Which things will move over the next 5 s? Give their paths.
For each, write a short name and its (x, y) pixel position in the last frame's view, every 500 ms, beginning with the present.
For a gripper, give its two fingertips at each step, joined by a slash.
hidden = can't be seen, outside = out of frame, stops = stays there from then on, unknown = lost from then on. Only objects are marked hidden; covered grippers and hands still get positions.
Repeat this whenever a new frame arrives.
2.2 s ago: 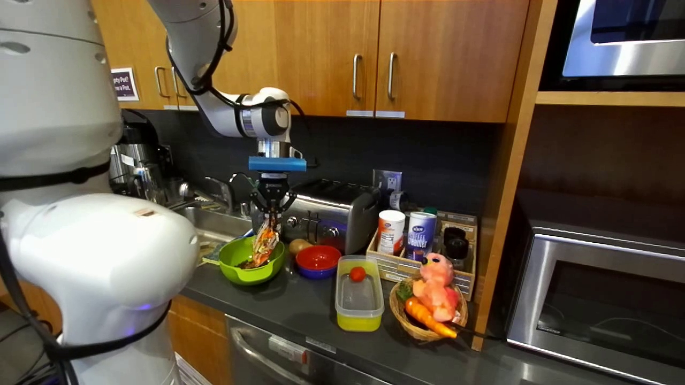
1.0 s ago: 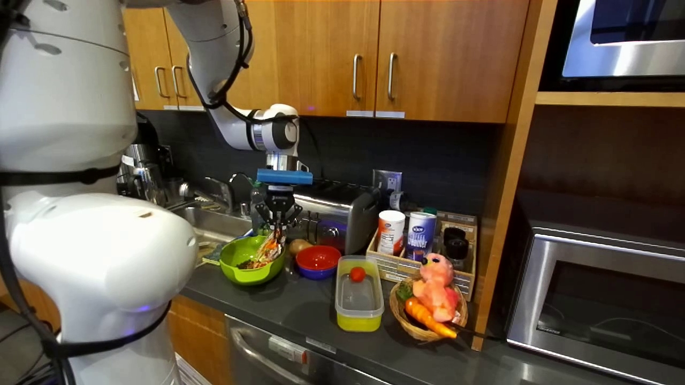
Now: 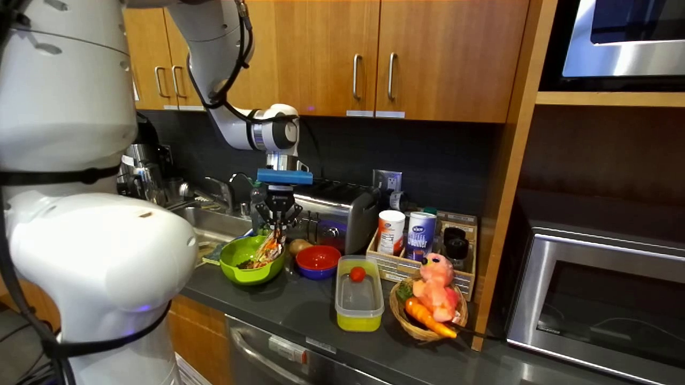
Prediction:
gripper: (280, 238)/(277, 238) (280, 238)/(277, 238) (280, 238)/(277, 238) (280, 238)/(277, 238) (280, 238)/(277, 238) (280, 238)/(277, 238) (279, 239)/(276, 239) (285, 238)/(266, 238) (281, 227)/(251, 229) (276, 222)/(248, 228) (276, 221)/(250, 228)

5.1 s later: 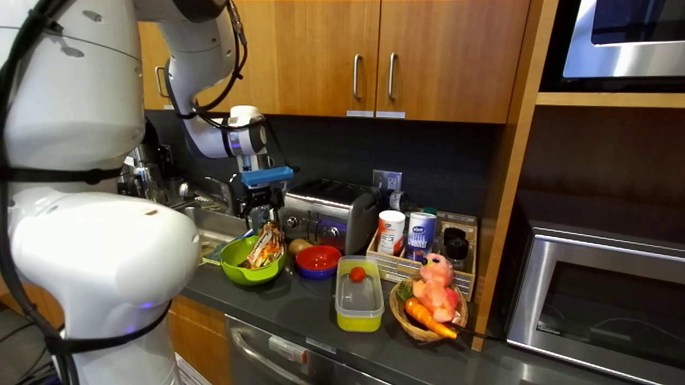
gripper: (276, 221)/(250, 228) (274, 218)/(250, 227) (272, 223)/(254, 233) (270, 223)/(257, 234) (266, 215)/(256, 227) (265, 216)/(257, 227) (266, 218)/(258, 229) (265, 218)/(258, 229) (257, 214)/(251, 227) stops

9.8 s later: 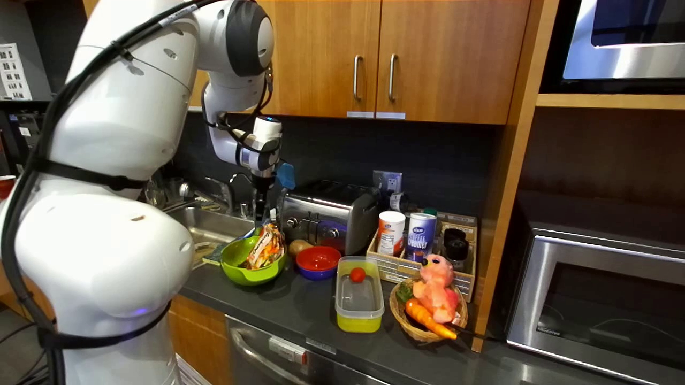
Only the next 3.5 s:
gripper: (261, 208)/(260, 219) (262, 209)/(260, 223) (258, 210)/(254, 223) (252, 203)/(245, 214) (252, 204)/(241, 215) (258, 204)/(241, 214) (269, 194)/(246, 205) (273, 192)/(247, 203)

